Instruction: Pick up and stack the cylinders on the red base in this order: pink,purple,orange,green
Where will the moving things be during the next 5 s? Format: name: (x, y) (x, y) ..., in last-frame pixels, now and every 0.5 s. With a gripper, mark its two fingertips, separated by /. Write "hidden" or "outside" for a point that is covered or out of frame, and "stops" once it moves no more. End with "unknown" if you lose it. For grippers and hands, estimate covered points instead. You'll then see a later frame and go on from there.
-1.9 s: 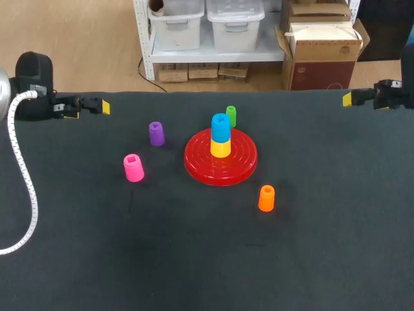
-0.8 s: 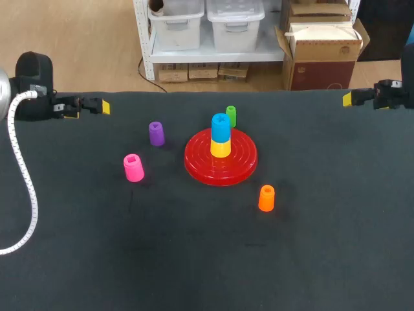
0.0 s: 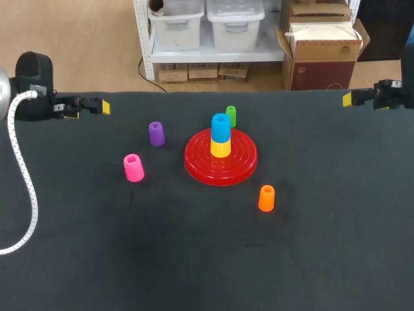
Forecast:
robot's left gripper: (77, 114)/(106, 110) (77, 114)/(106, 110) (78, 113)/(107, 109) (92, 109)/(118, 125) (72, 118)/(86, 145) (71, 117)/(85, 139) (68, 118)/(81, 141) stops
robot's right gripper: (345, 102)/(374, 105) (345, 102)/(374, 105) (345, 102)/(374, 105) (345, 102)/(374, 105) (345, 102)/(374, 105) (345, 102)/(374, 105) (345, 102)/(374, 105) (274, 99)/(302, 91) (186, 120)/(206, 101) (161, 139)/(167, 114) (139, 159)/(139, 133)

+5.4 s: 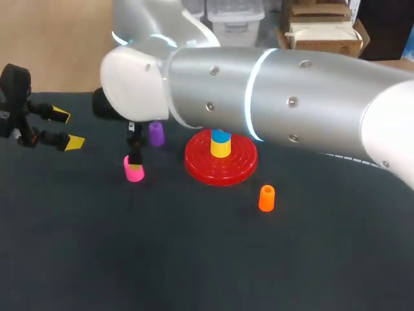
pink cylinder: (134, 168) (134, 168) (134, 168) (134, 168) (134, 166) (147, 141) (182, 112) (222, 106) (227, 111) (223, 112) (221, 112)
robot's right gripper: (134, 168)/(135, 141) (134, 179)/(133, 150) (135, 183)/(132, 153) (132, 174)/(130, 153) (131, 167)/(131, 156) (138, 145)/(139, 134) (176, 103)/(180, 92) (220, 100)/(225, 91) (226, 104)/(230, 94) (219, 110)/(222, 101) (220, 108)/(223, 98)

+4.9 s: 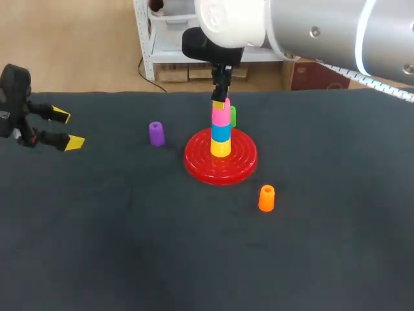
purple cylinder: (157, 134) (157, 134) (157, 134) (157, 134) (157, 134) (157, 134) (157, 134) (157, 134) (157, 134) (157, 133) (164, 118)
robot's right gripper: (219, 107)/(222, 98) (218, 113)/(221, 104) (218, 109)/(223, 88) (218, 122)/(215, 95) (193, 124)/(195, 96) (167, 119)/(175, 94) (156, 129)/(164, 103) (151, 133)/(158, 106) (151, 138)/(158, 110) (154, 135)/(158, 118) (155, 116)/(158, 107)

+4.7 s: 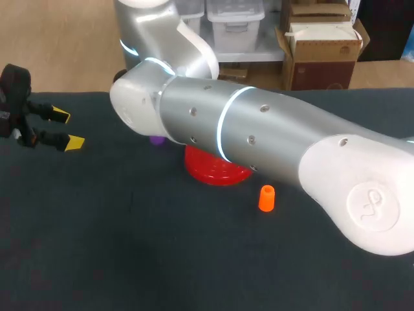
purple cylinder: (157, 133) (169, 108) (188, 86) (218, 70) (224, 72) (232, 84) (225, 88) (219, 91) (221, 91) (222, 92) (223, 95)
robot's right gripper: (155, 129)/(158, 120) (159, 101)/(161, 91) (189, 77)/(191, 69) (220, 60)/(221, 53) (229, 63)/(230, 56) (239, 75)/(238, 67) (224, 83)/(222, 75) (217, 83)/(216, 75) (222, 84)/(222, 76) (224, 83)/(224, 75) (221, 86)/(221, 78)

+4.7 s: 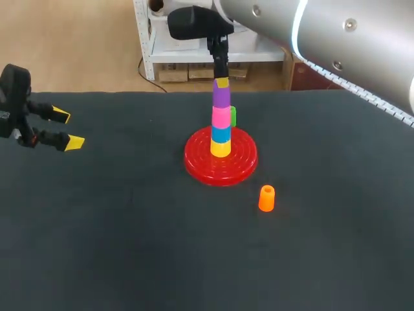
purple cylinder: (222, 93) (223, 97) (224, 100) (224, 103) (222, 106) (221, 105) (221, 102) stops
robot's right gripper: (223, 85)/(222, 77) (219, 90)/(219, 82) (224, 94)/(226, 86) (223, 100)/(226, 91) (221, 102)/(224, 92) (219, 102)/(221, 93) (227, 112)/(234, 84) (256, 170)/(257, 139) (267, 204)/(270, 171) (268, 207)/(270, 176) (264, 202)/(270, 173)

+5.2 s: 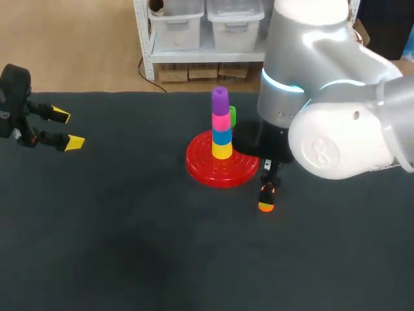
orange cylinder: (267, 198) (267, 198) (262, 149) (258, 99) (249, 79) (237, 77) (224, 76) (220, 79) (220, 83) stops
robot's right gripper: (265, 205)/(270, 175) (264, 208)/(271, 180) (266, 190)/(269, 180) (272, 103)/(272, 92) (232, 71)/(229, 61) (223, 70)/(220, 62) (220, 71)/(216, 64) (222, 73)/(218, 65) (221, 78)/(218, 70) (220, 78)/(218, 70) (227, 78)/(224, 70)

